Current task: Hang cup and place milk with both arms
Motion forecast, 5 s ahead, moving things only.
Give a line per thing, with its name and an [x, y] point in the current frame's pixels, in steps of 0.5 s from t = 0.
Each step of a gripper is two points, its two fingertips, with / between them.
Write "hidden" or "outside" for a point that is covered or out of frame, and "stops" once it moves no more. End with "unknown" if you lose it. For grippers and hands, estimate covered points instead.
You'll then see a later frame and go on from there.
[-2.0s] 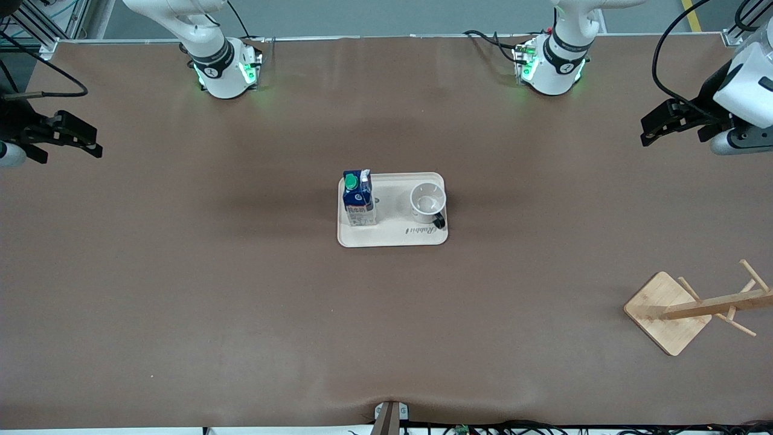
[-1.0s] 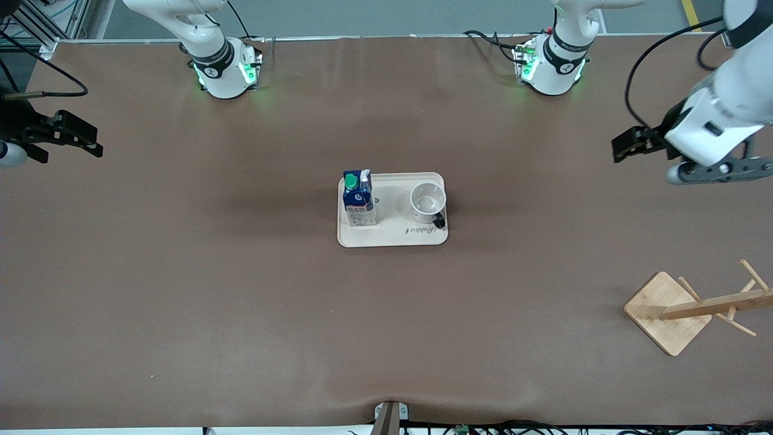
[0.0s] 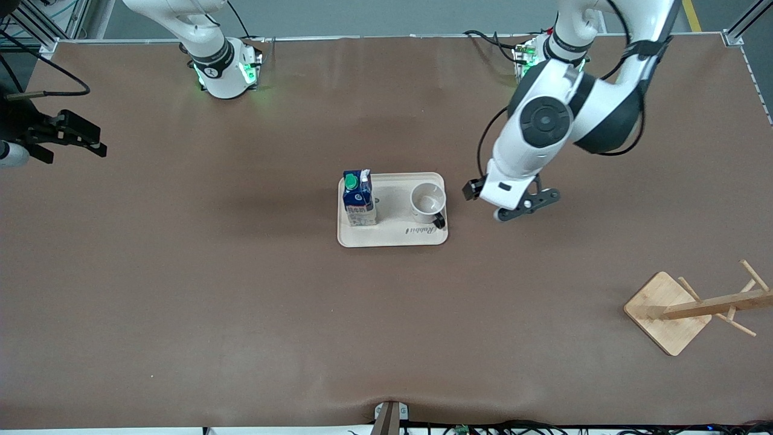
white smiley mug with black handle: [428, 202] [428, 202] [428, 202] [427, 202] [420, 209] [428, 213] [478, 207] [526, 201] [589, 195] [644, 190] [683, 194]
robot's left gripper: [474, 196]/[508, 182] [441, 205]/[470, 188] [428, 204]/[452, 187] [423, 204]/[441, 189] [430, 199]/[433, 197] [439, 202]/[441, 200] [493, 205]/[495, 204] [546, 196]/[549, 195] [613, 193]/[616, 194] [674, 195]/[678, 196] [709, 200]/[712, 201]
robot's right gripper: [55, 159]/[104, 152] [80, 157]/[125, 150] [109, 168]/[151, 160] [164, 177]/[207, 170] [216, 173]/[259, 169] [266, 175]/[307, 175] [316, 188]/[354, 187] [327, 191]/[363, 189] [334, 184]/[369, 181] stops

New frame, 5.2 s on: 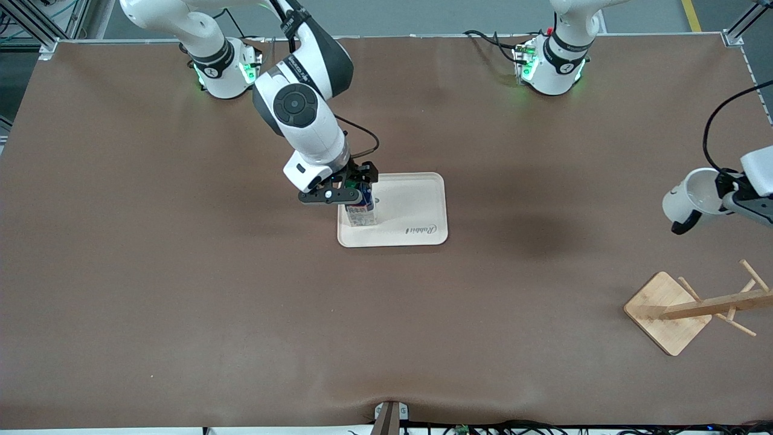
blue and white milk carton: [359, 198] [359, 198] [359, 198] [346, 186] [331, 173] [288, 184] [234, 203] [192, 220] [162, 218] [155, 216] [153, 215]
white smiley mug with black handle: [696, 198] [713, 217] [731, 227] [738, 231] [744, 234] [745, 237] [745, 240] [747, 249] [728, 278] [721, 285] [722, 282]
robot's left gripper: [724, 208]/[727, 209] [741, 228]/[744, 230] [758, 240]/[762, 242] outside outside outside outside outside [764, 263]/outside [727, 232]/outside [718, 213]/[768, 223]
robot's right gripper: [332, 186]/[367, 185] [334, 185]/[369, 183] [343, 187]/[378, 185] [347, 190]/[369, 189] [329, 165]/[349, 168] [286, 167]/[307, 173] [218, 193]/[240, 197] [177, 209]/[198, 210] [131, 211]/[150, 212] [124, 210]/[142, 212] [128, 204]/[145, 207]

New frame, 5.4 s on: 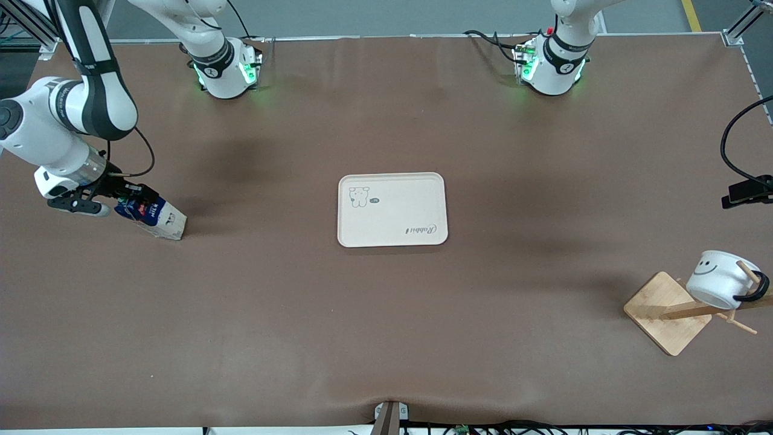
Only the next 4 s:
robot's left gripper: [725, 204]/outside [714, 200]/[762, 192] [703, 197]/[752, 187] [700, 193]/[750, 185] [711, 181]/[766, 175] [690, 151]/[749, 147] [681, 133]/[739, 130] stops
robot's right gripper: [132, 201]/[150, 204] [127, 199]/[155, 202] [122, 202]/[154, 204] [111, 175]/[145, 175] [56, 183]/[99, 180] [30, 180]/[80, 174] [33, 141]/[83, 135] [26, 138]/[79, 132] [26, 138]/[80, 132]

